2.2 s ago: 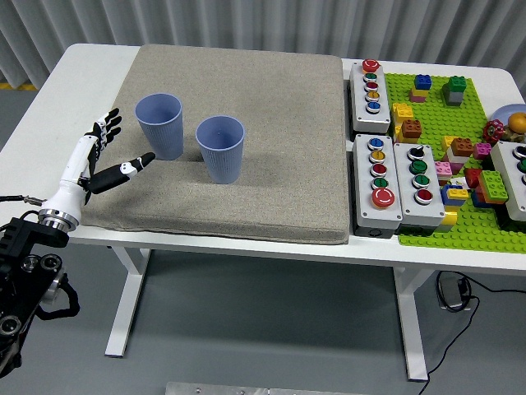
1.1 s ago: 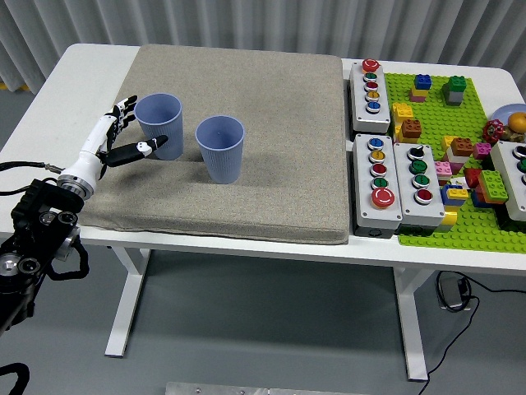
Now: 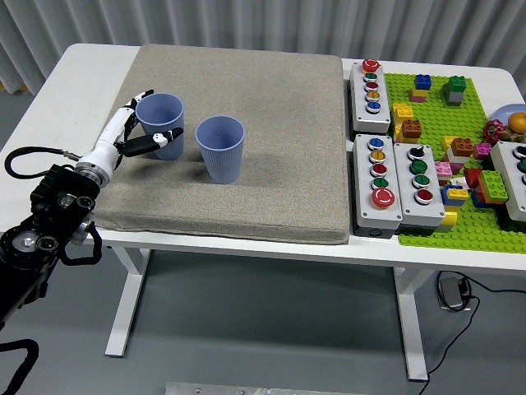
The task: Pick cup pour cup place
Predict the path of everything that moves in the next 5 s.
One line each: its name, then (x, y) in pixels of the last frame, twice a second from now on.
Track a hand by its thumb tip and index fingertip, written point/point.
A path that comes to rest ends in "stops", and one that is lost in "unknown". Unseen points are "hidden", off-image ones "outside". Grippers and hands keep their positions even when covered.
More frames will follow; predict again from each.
blue ribbed plastic cup: (163, 126) (164, 125) (164, 125) (165, 127) (168, 125) (175, 115) (183, 101) (182, 91) stops
white and black robot hand: (182, 131)/(152, 91) (185, 130)/(155, 91) (184, 128)/(153, 94) (186, 130)/(153, 103) (189, 126)/(156, 100) (196, 123)/(168, 88) (203, 123)/(185, 74) (202, 116)/(189, 64) (197, 116)/(190, 62) (193, 118)/(191, 62) (195, 119)/(197, 63)

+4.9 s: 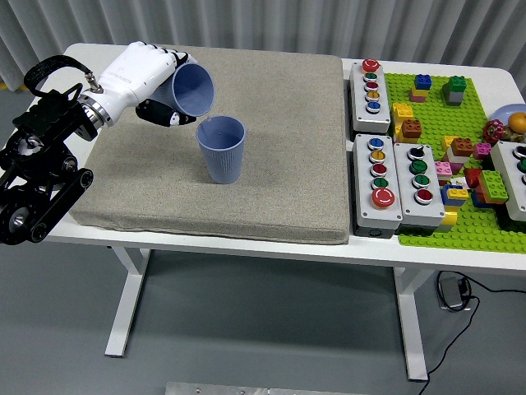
blue ribbed plastic cup: (178, 89) (179, 90) (181, 89) (183, 90) (181, 89) (183, 88) (187, 91) (188, 94) (189, 91) (191, 88) (191, 86)
white and black robot hand: (195, 118)/(196, 63) (194, 120)/(198, 63) (196, 120)/(202, 63) (196, 121)/(205, 65) (191, 120)/(203, 66) (192, 119)/(205, 65) (195, 122)/(210, 67) (196, 124)/(211, 71) (196, 122)/(212, 69) (197, 119)/(215, 66) (196, 117)/(215, 64)

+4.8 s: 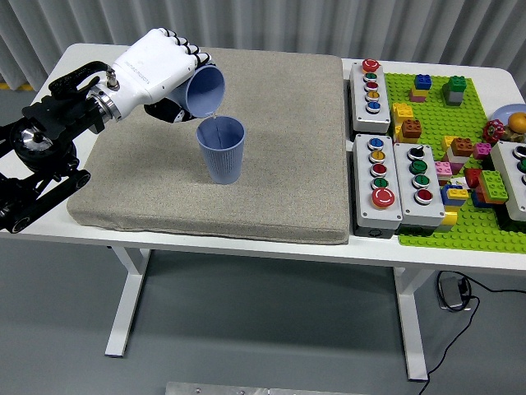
blue ribbed plastic cup: (191, 86) (192, 86) (190, 88) (189, 89) (189, 90) (189, 89) (182, 85) (170, 74) (141, 82) (141, 112) (144, 138)
white and black robot hand: (196, 117)/(215, 63) (196, 117)/(216, 66) (193, 119)/(214, 67) (191, 120)/(212, 69) (191, 121)/(212, 70) (194, 120)/(212, 68) (192, 114)/(203, 59) (191, 101)/(171, 42) (168, 95)/(127, 51) (167, 120)/(125, 83) (169, 142)/(130, 111)

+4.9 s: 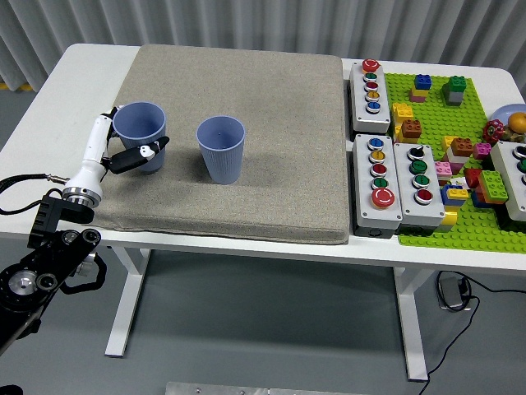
blue ribbed plastic cup: (142, 136) (150, 148) stops
white and black robot hand: (168, 139)/(128, 109) (174, 153)/(137, 121) (176, 154)/(140, 123) (175, 153)/(138, 120) (176, 152)/(146, 116) (176, 150)/(148, 111) (174, 150)/(145, 109) (171, 151)/(141, 110) (165, 149)/(133, 105) (146, 128)/(111, 86) (65, 68)/(44, 49)

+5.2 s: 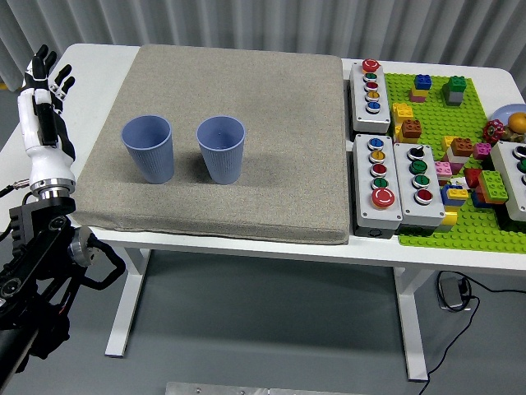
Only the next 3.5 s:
white and black robot hand: (37, 58)/(44, 47) (22, 52)/(30, 41) (21, 54)/(30, 44) (20, 53)/(28, 43) (19, 49)/(26, 37) (21, 48)/(28, 36) (23, 50)/(30, 39) (24, 52)/(30, 41)

